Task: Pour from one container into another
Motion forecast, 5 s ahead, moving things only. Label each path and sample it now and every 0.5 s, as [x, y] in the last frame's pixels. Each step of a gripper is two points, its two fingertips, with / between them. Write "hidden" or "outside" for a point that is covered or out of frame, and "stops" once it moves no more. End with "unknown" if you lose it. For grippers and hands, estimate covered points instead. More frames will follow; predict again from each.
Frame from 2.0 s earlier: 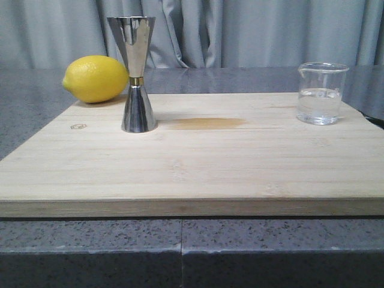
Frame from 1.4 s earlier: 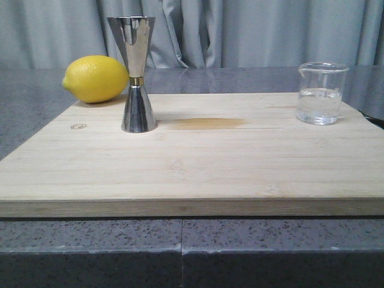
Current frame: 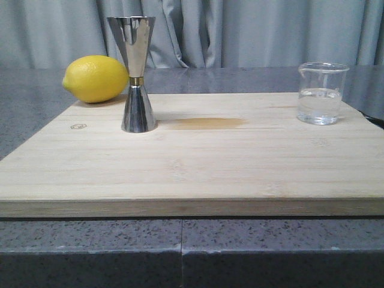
robot's left gripper: outside outside outside outside outside outside outside outside [41, 48]/[51, 51] [55, 80]/[66, 87] [75, 68]/[81, 79]

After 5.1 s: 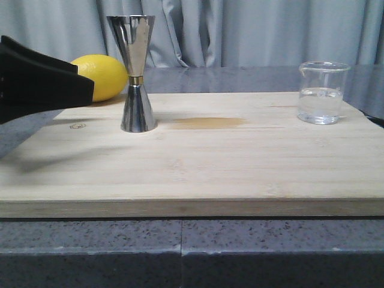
steel double-cone jigger: [135, 73] [135, 73] [135, 73] [135, 73] [135, 73] [134, 73] [134, 73] [134, 71] [133, 58] [133, 55] [133, 55]
robot's left gripper: [80, 76]/[85, 87] [102, 79]/[107, 91] [129, 80]/[134, 93] [154, 86]/[158, 98] [155, 88]/[158, 96] [156, 89]/[157, 94] [156, 88]/[157, 92] [155, 85]/[157, 89] [154, 67]/[155, 69] stops
robot's right gripper: outside outside outside outside outside outside outside outside outside [374, 66]/outside [372, 56]/outside

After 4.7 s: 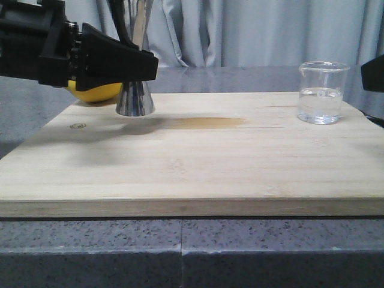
steel double-cone jigger: [133, 55] [133, 55] [133, 55] [133, 55] [133, 55] [133, 55] [133, 55] [133, 56] [133, 56] [133, 56] [147, 51]
small clear glass beaker: [322, 93] [322, 93] [322, 93] [322, 93] [322, 93] [322, 93] [322, 93] [323, 90] [324, 87] [329, 39] [323, 8]
robot's left gripper: [153, 64]/[155, 67] [153, 64]/[155, 67] [153, 64]/[155, 67] [153, 64]/[155, 67] [153, 64]/[155, 67] [153, 65]/[155, 67] [153, 65]/[155, 67] [153, 65]/[155, 67] [153, 65]/[155, 67] [153, 65]/[155, 67] [166, 65]/[167, 67]
robot's right gripper: [374, 62]/outside [353, 58]/outside [314, 78]/[364, 69] [298, 98]/[345, 88] [298, 104]/[335, 96] [289, 101]/[324, 92] [288, 101]/[323, 92] [293, 99]/[322, 93] [299, 91]/[328, 85] [318, 30]/[350, 25] outside

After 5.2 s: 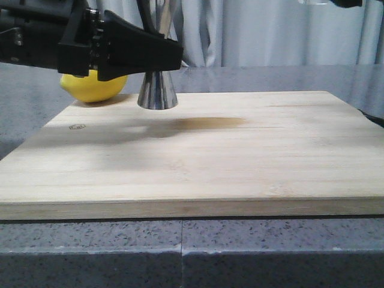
steel double-cone jigger: [157, 49] [176, 43] [181, 44] [184, 45] stops
robot's left gripper: [179, 52]/[180, 55] [200, 43]/[202, 45] [205, 43]/[207, 44] [205, 43]/[207, 44] [209, 43]/[211, 44] stops

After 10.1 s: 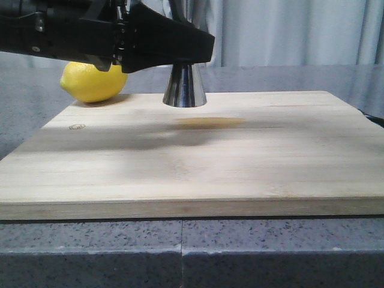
small clear glass beaker: hidden hidden hidden hidden hidden [316, 17] [305, 50] [310, 58] [313, 66] [307, 72] [307, 75]
robot's right gripper: outside outside outside outside outside [301, 23]/[325, 18] [284, 60]/[306, 55] [294, 71]/[316, 66] [297, 72]/[319, 67] [288, 79]/[309, 75] [289, 81]/[310, 76]

